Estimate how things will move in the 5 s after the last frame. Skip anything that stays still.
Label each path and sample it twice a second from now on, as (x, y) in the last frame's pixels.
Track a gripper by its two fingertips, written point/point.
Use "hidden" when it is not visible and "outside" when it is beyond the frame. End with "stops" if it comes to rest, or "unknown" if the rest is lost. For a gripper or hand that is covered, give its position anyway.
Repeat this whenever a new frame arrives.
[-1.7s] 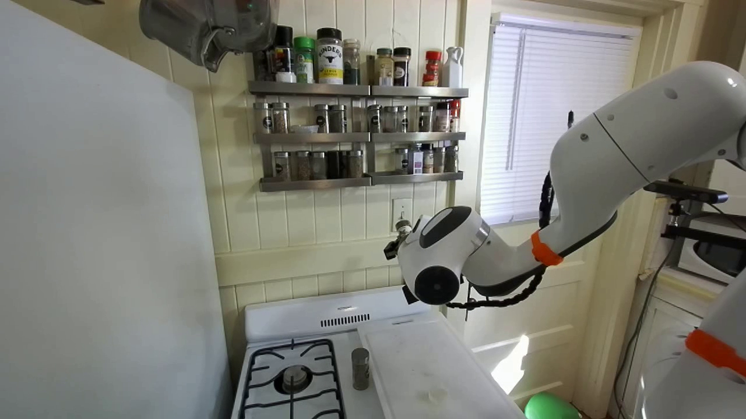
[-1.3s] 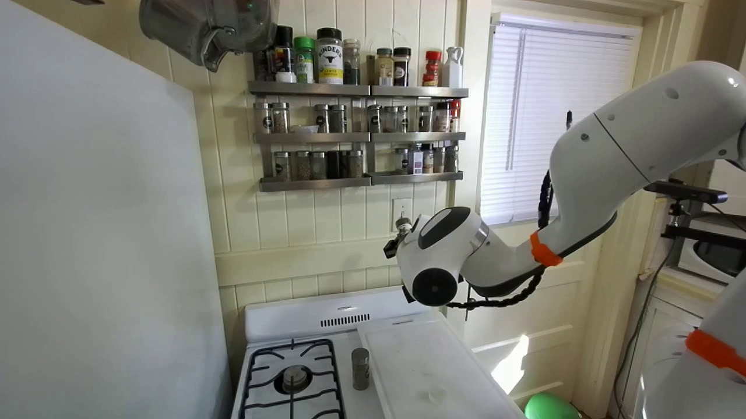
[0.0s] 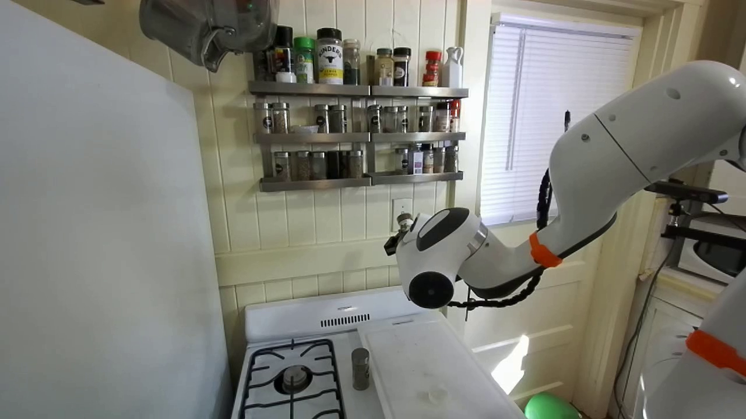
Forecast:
glass spice jar with white label: (408, 232) (408, 232) (410, 239) (411, 246) (414, 257) (416, 269) (415, 279) (409, 284) (409, 290) (419, 294) (431, 305)
gripper: (412, 227)/(400, 232) (412, 227)/(400, 232) (413, 228)/(401, 233) (416, 240)/(404, 244) (418, 255)/(406, 257) (422, 265)/(409, 265) (421, 278)/(408, 277) (414, 285)/(402, 282) (417, 292)/(405, 288) (425, 295)/(413, 290) (438, 306)/(425, 300)

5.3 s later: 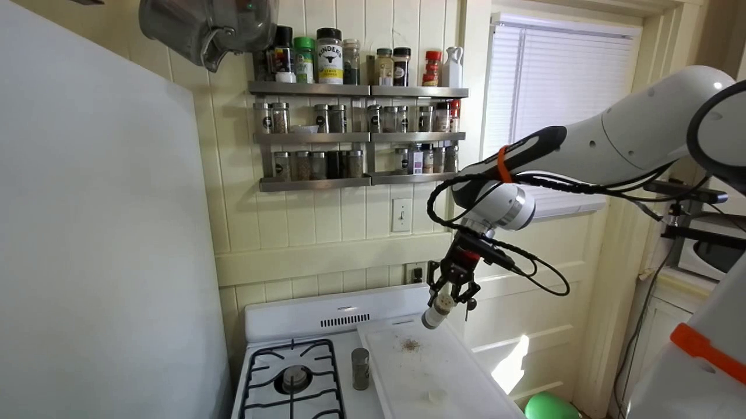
glass spice jar with white label: (437, 312) (446, 319) (455, 326) (455, 330) (454, 334) (453, 341) stops
gripper: (444, 315)/(431, 308) (456, 325)/(443, 318) (464, 333)/(450, 326) (462, 334)/(448, 329) (465, 339)/(451, 335) (463, 344)/(449, 341) (461, 350)/(447, 346) (468, 350)/(440, 343) (471, 347)/(438, 339) (472, 328)/(439, 326) (467, 309)/(435, 314)

